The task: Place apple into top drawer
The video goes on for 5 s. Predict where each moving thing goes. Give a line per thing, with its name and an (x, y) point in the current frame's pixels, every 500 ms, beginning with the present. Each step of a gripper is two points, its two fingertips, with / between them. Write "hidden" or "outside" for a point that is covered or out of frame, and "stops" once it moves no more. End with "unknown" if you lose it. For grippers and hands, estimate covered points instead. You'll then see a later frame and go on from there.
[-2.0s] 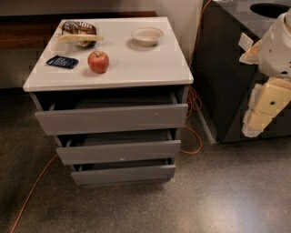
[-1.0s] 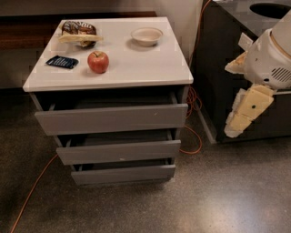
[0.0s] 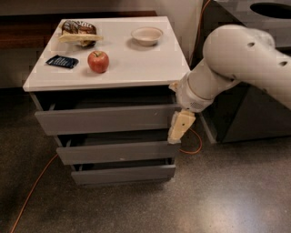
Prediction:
grey drawer: (112, 108) (112, 108) (112, 108) (112, 108) (112, 108) (112, 109) (112, 109) (112, 114) (111, 117) (111, 120) (111, 122)
robot gripper: (172, 142)/(170, 86) (159, 144)/(158, 94) (150, 144)/(148, 98) (146, 142)/(144, 99) (144, 140)/(143, 98) (141, 135)/(141, 102) (140, 125)/(139, 115) (141, 127)/(140, 120) (141, 132)/(140, 125) (140, 135)/(140, 129) (138, 137)/(137, 131)

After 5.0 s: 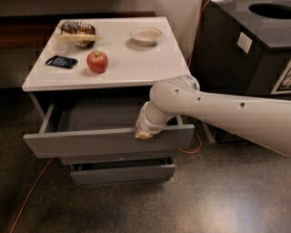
robot gripper: (138, 137)/(137, 131) (137, 138)/(137, 132) (137, 138)/(137, 132) (137, 138)/(137, 132) (137, 138)/(137, 132) (148, 139)/(150, 120) (155, 132)/(157, 118) (155, 127)/(155, 121) (152, 129)/(152, 126) (150, 130)/(150, 127) (151, 127)/(150, 124)

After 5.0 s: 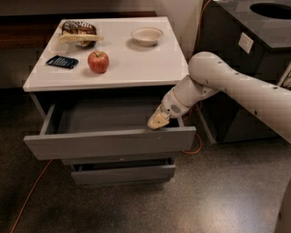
grey drawer: (111, 123) (111, 123) (111, 123) (111, 123) (111, 123) (111, 125) (111, 127) (110, 130) (110, 132) stops
robot gripper: (151, 127)/(150, 124) (151, 119)/(151, 116) (147, 116)/(146, 114) (143, 121)/(142, 118) (137, 127)/(136, 125) (135, 131)/(134, 129) (133, 135)/(132, 132) (131, 138)/(130, 135) (132, 137)/(131, 134) (134, 130)/(133, 127) (139, 109)/(137, 106)

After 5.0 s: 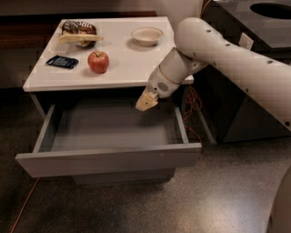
robot gripper: (139, 109)/(137, 106) (134, 89)/(133, 86) (127, 78)/(126, 75) (113, 79)/(133, 35) (112, 78)/(133, 35) (108, 74)/(129, 35) (101, 71)/(122, 35) (97, 70)/(117, 37) (94, 69)/(112, 38) (93, 67)/(106, 46) (91, 65)/(100, 53)

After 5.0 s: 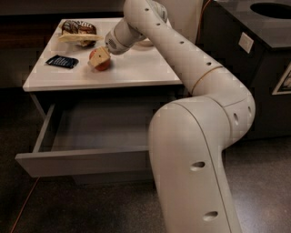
red apple: (100, 60) (100, 59) (100, 58) (96, 65) (89, 73) (91, 97) (92, 102) (96, 112) (99, 118) (103, 122) (105, 124)
robot gripper: (91, 65)/(100, 53) (92, 63)/(100, 52) (92, 61)/(100, 51) (88, 70)/(95, 59) (81, 79)/(88, 66) (84, 104)/(89, 91) (85, 110)/(90, 96) (89, 120)/(94, 107) (92, 127)/(97, 114) (97, 130)/(101, 117) (99, 133)/(103, 120)

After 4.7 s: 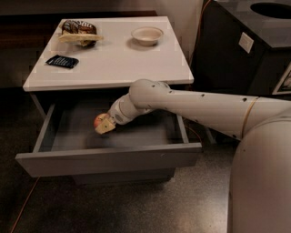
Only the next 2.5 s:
red apple: (104, 123) (105, 125) (107, 126) (108, 126) (108, 126) (111, 125)
robot gripper: (98, 132)/(102, 118) (100, 134)/(104, 120) (101, 135)/(105, 121) (102, 135)/(106, 122) (103, 136)/(108, 121) (103, 141)/(114, 115)

